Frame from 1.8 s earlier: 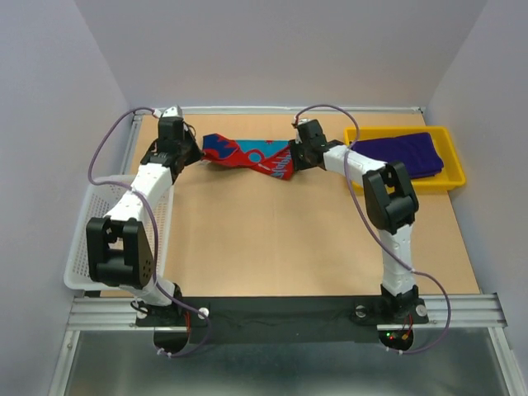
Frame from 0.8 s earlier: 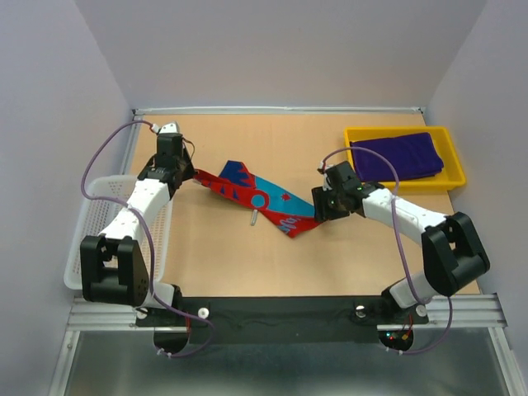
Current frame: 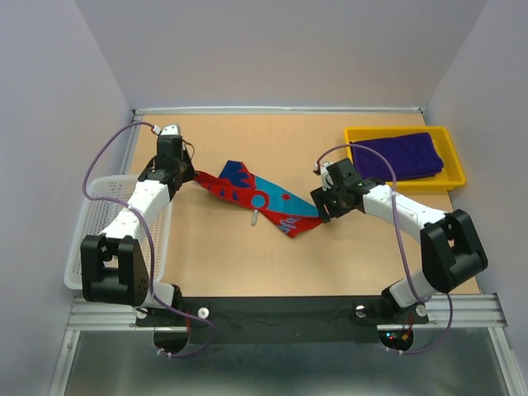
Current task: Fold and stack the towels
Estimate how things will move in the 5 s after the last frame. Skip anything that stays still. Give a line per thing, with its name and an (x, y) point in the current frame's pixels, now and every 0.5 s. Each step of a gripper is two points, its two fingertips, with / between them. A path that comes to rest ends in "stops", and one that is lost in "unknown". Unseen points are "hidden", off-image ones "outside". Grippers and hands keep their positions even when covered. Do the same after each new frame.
red and blue tiger towel: (259, 198) (259, 198) (264, 197) (280, 167) (290, 134) (280, 161) (269, 194) (269, 194) (269, 194) (271, 219) (269, 223)
robot's left gripper: (189, 171)/(189, 171) (190, 171)/(190, 171) (189, 172)/(189, 172) (193, 112)/(193, 112) (218, 88)/(218, 88) (207, 163)/(207, 163) (193, 160)/(198, 157) (189, 152)/(212, 140) (204, 179)/(231, 173) (193, 174)/(220, 168) (191, 175)/(218, 170)
robot's right gripper: (320, 218)/(335, 210) (322, 223)/(333, 214) (326, 216)/(327, 215) (345, 152)/(345, 152) (372, 126)/(372, 126) (335, 208)/(335, 208) (300, 259)/(307, 256) (299, 235)/(317, 227) (305, 229)/(322, 225) (275, 278)/(295, 269) (266, 230)/(282, 221)

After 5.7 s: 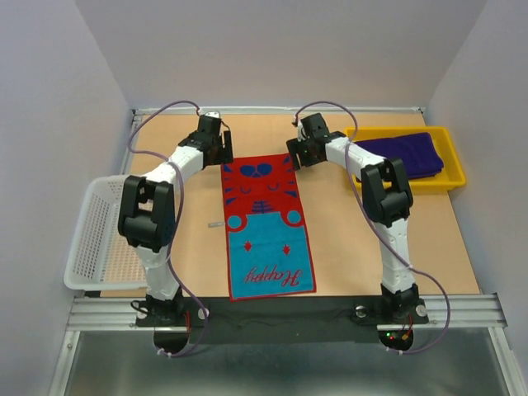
red and blue tiger towel: (266, 227) (266, 227) (266, 227) (266, 227) (266, 227) (266, 227) (266, 227) (265, 224) (252, 181) (252, 192) (252, 206)
robot's left gripper: (205, 160)/(227, 159) (206, 162)/(227, 160) (208, 165)/(228, 163) (208, 165)/(228, 163) (211, 163)/(229, 161) (215, 160)/(229, 159) (225, 160)/(226, 160) (225, 154)/(225, 154) (223, 110)/(223, 110) (220, 137)/(220, 137) (214, 175)/(214, 175)
robot's right gripper: (292, 167)/(308, 161) (284, 155)/(295, 151) (282, 155)/(292, 151) (281, 156)/(288, 153) (283, 155)/(283, 155) (283, 155)/(283, 155) (283, 155)/(283, 155) (287, 151)/(287, 151) (288, 118)/(288, 118) (289, 141)/(289, 141) (285, 180)/(285, 180)

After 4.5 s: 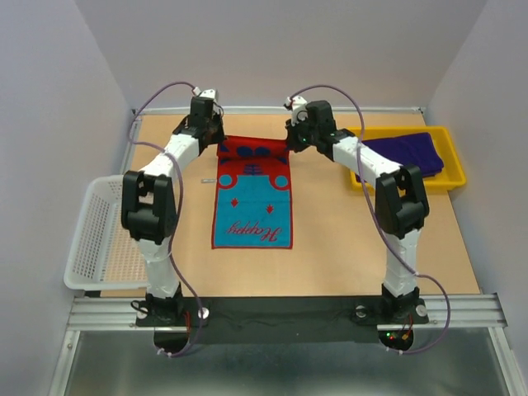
red and blue tiger towel: (252, 193) (252, 207) (252, 211) (252, 214) (252, 215) (252, 215) (253, 216) (256, 218) (257, 219) (261, 220) (276, 223)
robot's left gripper: (220, 136)/(220, 136) (214, 180)/(214, 180) (211, 187)/(211, 187) (213, 215)/(213, 215) (216, 220)/(216, 220) (212, 212)/(212, 212) (215, 223)/(215, 223) (205, 227)/(220, 220) (206, 224)/(221, 217) (224, 235)/(226, 234) (250, 252)/(256, 248)
robot's right gripper: (289, 141)/(289, 141) (285, 183)/(285, 183) (285, 190)/(285, 190) (288, 218)/(288, 218) (289, 224)/(289, 224) (288, 219)/(288, 219) (290, 230)/(290, 230) (289, 244)/(297, 242) (286, 244)/(293, 240) (288, 251)/(292, 250) (313, 234)/(321, 234)

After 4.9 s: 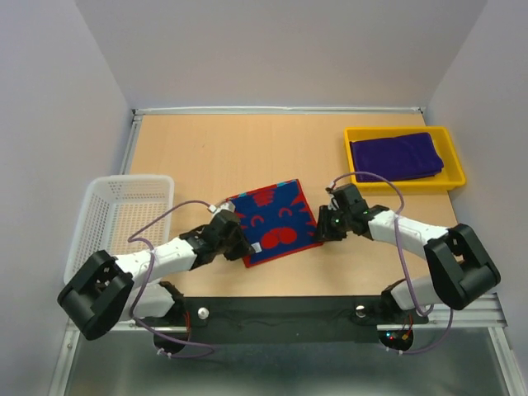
red and blue tiger towel: (275, 223) (278, 224) (278, 224) (278, 224) (278, 224) (278, 224) (279, 226) (283, 233) stops
robot's left gripper: (249, 250)/(252, 248) (238, 207)/(247, 202) (242, 190)/(246, 189) (236, 199)/(237, 198) (224, 185)/(231, 180) (192, 165)/(219, 158) (182, 173)/(210, 169) (182, 173)/(211, 170) (187, 174)/(215, 174) stops
robot's right gripper: (311, 238)/(316, 239) (291, 185)/(302, 185) (272, 180)/(281, 182) (278, 179)/(285, 182) (292, 178)/(302, 179) (293, 200)/(304, 197) (296, 238)/(307, 233) (298, 247)/(311, 241) (307, 189)/(318, 182) (308, 195)/(316, 186) (309, 199)/(316, 190)

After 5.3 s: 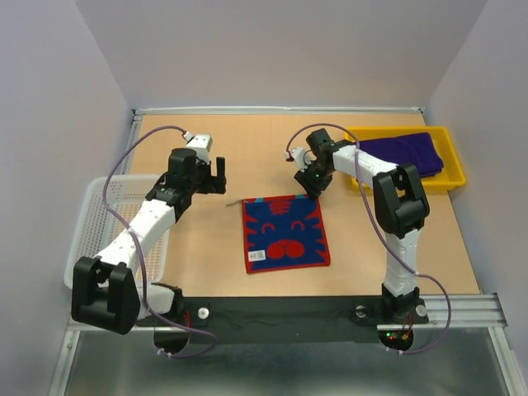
red and blue tiger towel: (285, 233) (286, 233) (286, 233) (286, 233) (284, 231) (284, 227) (283, 221) (282, 218) (282, 225) (283, 230) (283, 232)
robot's left gripper: (198, 177)/(225, 180) (224, 180)/(246, 190) (239, 187)/(251, 195) (241, 194)/(252, 202) (242, 195)/(248, 199) (246, 198)/(246, 198) (245, 181)/(245, 181) (243, 185)/(243, 185) (242, 200)/(242, 200) (244, 219)/(244, 219) (244, 226)/(244, 226)
robot's right gripper: (309, 198)/(314, 191) (310, 196)/(310, 196) (310, 196)/(310, 196) (310, 196)/(310, 196) (310, 196)/(310, 196) (311, 196)/(311, 196) (312, 181)/(312, 181) (315, 183)/(315, 183) (318, 197)/(318, 197) (316, 216)/(316, 216) (317, 221)/(317, 221)

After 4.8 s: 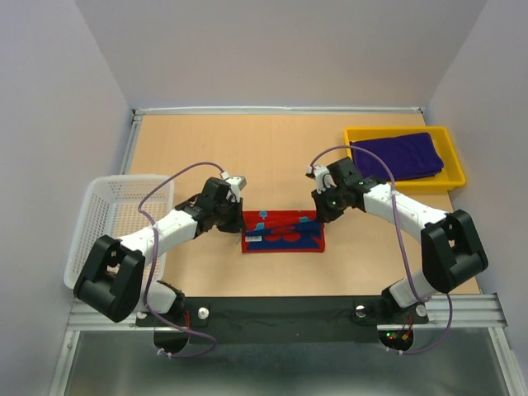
robot's left gripper: (244, 227)/(244, 227) (242, 227)/(242, 227) (243, 228)/(243, 228) (243, 234)/(246, 234) (234, 223)/(252, 222) (256, 235)/(260, 234) (246, 249)/(247, 248) (253, 218)/(259, 215) (252, 229)/(255, 226) (247, 209)/(259, 200) (293, 207)/(320, 213)
robot's right gripper: (317, 219)/(317, 219) (316, 223)/(316, 223) (319, 227)/(319, 227) (319, 230)/(323, 228) (310, 230)/(318, 227) (311, 241)/(318, 241) (315, 246)/(321, 246) (303, 211)/(312, 211) (312, 220)/(320, 223) (316, 202)/(332, 204) (337, 204)/(363, 210)

